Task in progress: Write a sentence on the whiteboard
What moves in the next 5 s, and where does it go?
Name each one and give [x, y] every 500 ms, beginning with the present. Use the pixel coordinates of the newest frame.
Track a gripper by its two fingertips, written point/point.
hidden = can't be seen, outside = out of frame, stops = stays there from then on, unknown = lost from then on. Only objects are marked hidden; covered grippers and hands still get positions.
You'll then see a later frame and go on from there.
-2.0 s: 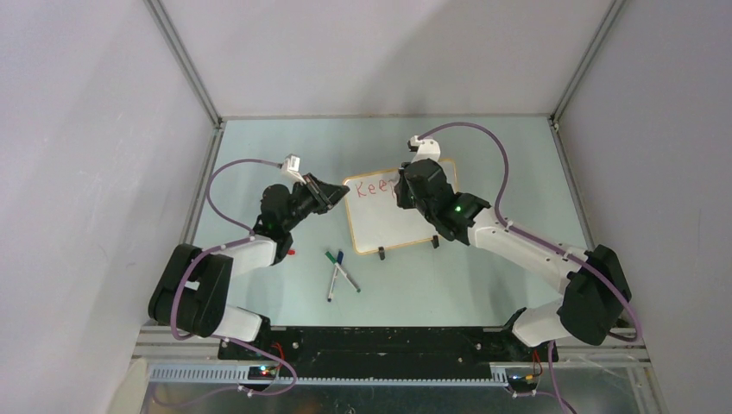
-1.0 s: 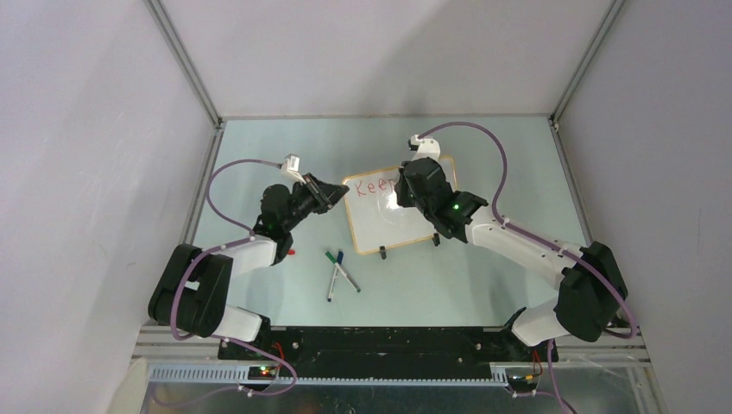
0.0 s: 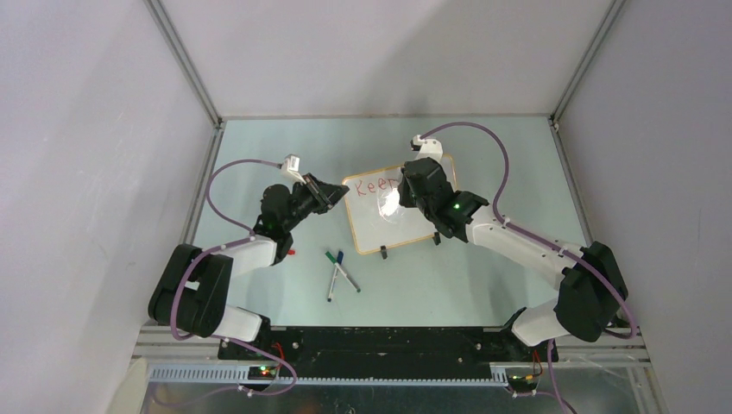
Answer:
red marker: [406, 184] [406, 186] [404, 188] [408, 188] [420, 186] [435, 183] hidden hidden hidden hidden hidden
robot's left gripper: [346, 188]/[346, 187] [346, 188]/[346, 187] [346, 188]/[346, 187] [346, 187]/[346, 187] [336, 181]/[340, 180] [328, 183]/[335, 181] [333, 190]/[340, 188] [337, 189]/[342, 187] [340, 188]/[343, 187] stops
robot's right gripper: [402, 187]/[404, 187] [402, 190]/[404, 190] [400, 192]/[402, 192] [398, 193]/[401, 192] [419, 186]/[421, 186] [429, 183]/[431, 183] [461, 179]/[463, 180] [473, 185]/[474, 186] [466, 193]/[467, 195] [462, 200]/[463, 201] [481, 193]/[483, 194]

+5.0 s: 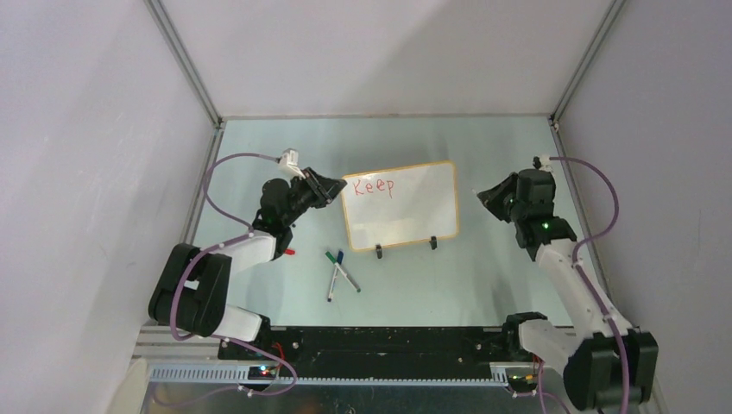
robot's left gripper: [342, 182]/[345, 182] [341, 180]/[346, 179] [343, 179]/[345, 179] [344, 180]/[346, 180] [339, 184]/[349, 180] [311, 163]/[334, 154] [298, 107]/[323, 87] [328, 163]/[354, 153] [341, 160]/[366, 152] [352, 165]/[376, 160] [353, 166]/[378, 161]
robot's right gripper: [480, 195]/[482, 196] [426, 197]/[428, 197] [393, 205]/[395, 204] [385, 211]/[387, 211] [385, 207]/[387, 207] [389, 202]/[391, 202] [395, 195]/[398, 194] [396, 194]/[398, 194] [395, 194]/[397, 193] [394, 195]/[396, 194] [389, 202]/[391, 202]

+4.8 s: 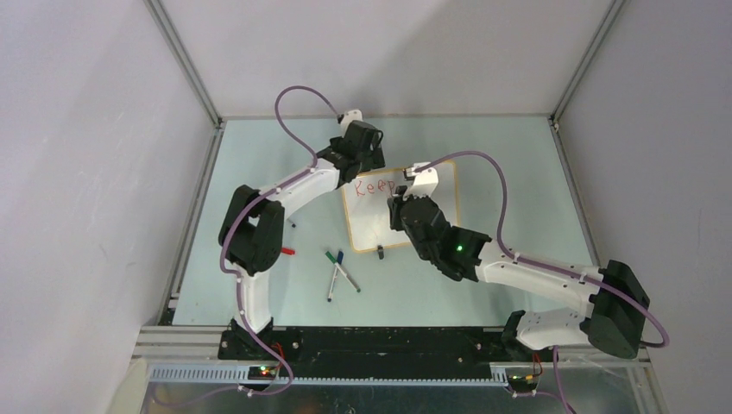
red marker: [393, 200] [389, 203] [385, 205] [381, 207] [379, 208] stops
robot's right gripper: [391, 200]/[393, 199] [385, 203]/[387, 203] [379, 207]/[381, 206] [379, 211]/[381, 211] stops

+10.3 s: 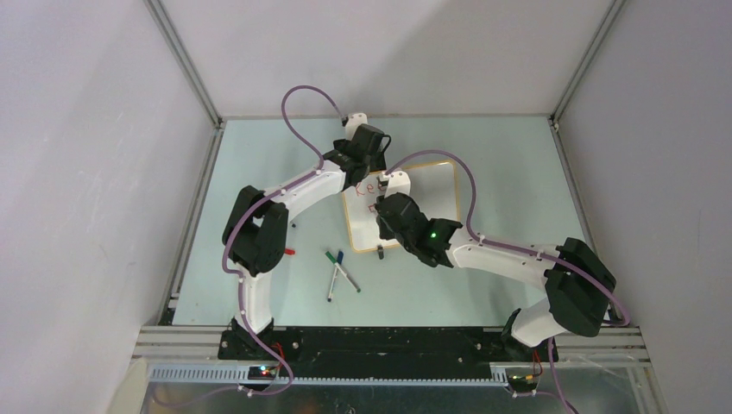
robot's right gripper: [380, 218]/[382, 217] [383, 218]/[385, 218] [384, 216]/[386, 215] [385, 206]/[387, 205] [387, 203]/[389, 203] [386, 207]/[389, 207] [388, 206]/[390, 206] [388, 207]/[390, 207] [388, 211]/[390, 210] [390, 215]/[392, 214] [391, 217]/[393, 217]

